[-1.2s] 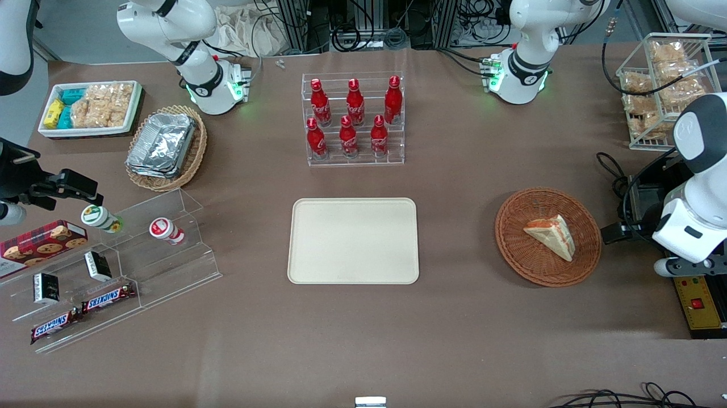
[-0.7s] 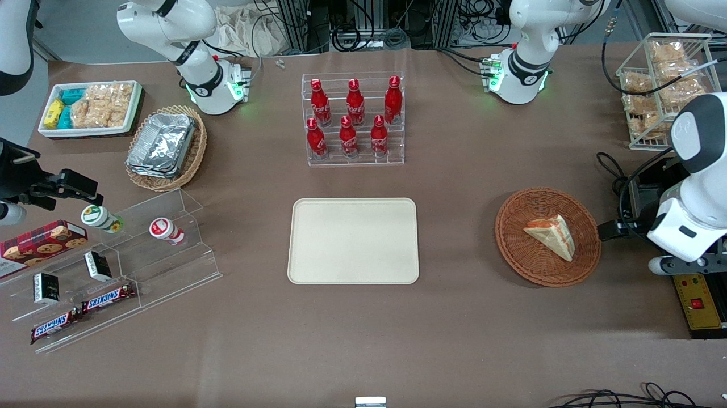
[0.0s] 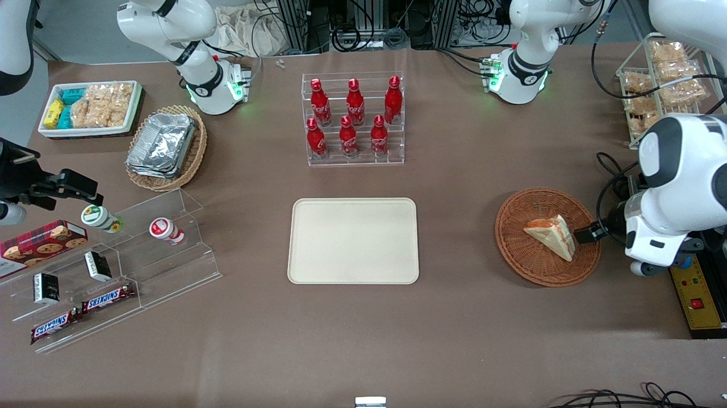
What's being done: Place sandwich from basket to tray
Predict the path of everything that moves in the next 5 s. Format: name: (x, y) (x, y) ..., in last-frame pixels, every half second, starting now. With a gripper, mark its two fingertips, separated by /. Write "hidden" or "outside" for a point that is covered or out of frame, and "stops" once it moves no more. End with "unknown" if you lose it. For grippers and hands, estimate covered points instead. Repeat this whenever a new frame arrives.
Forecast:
triangular sandwich: (552, 236) (552, 236) (552, 236) (552, 236) (552, 236) (552, 235) (554, 235) (566, 235) (530, 235) (451, 241) hidden
gripper: (582, 239)/(615, 223) (575, 242)/(601, 221) (572, 242)/(594, 220) (563, 241)/(583, 219) (555, 240)/(573, 218) (551, 238)/(566, 219) (553, 234)/(558, 228) (566, 232)/(571, 227) (545, 228)/(552, 226) (447, 230)/(454, 230) (404, 238)/(409, 238)

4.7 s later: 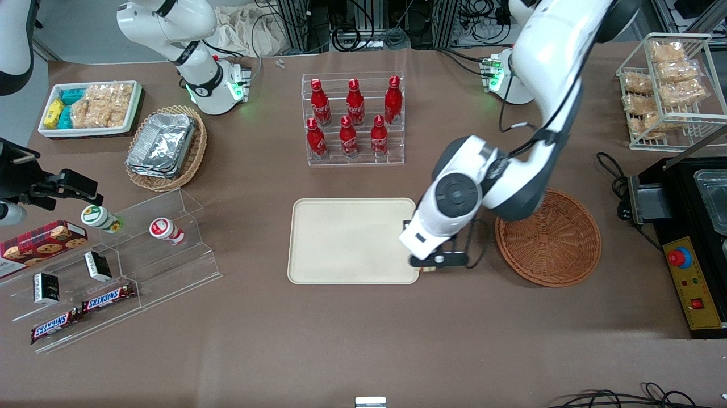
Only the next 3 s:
triangular sandwich: (423, 244) hidden hidden hidden hidden (403, 248) (403, 248)
gripper: (426, 235)/(432, 235) (399, 238)/(405, 238) (398, 240)/(409, 241) (391, 249)/(423, 246) (457, 248)/(495, 238) (537, 222)/(576, 207) (614, 200)/(658, 191)

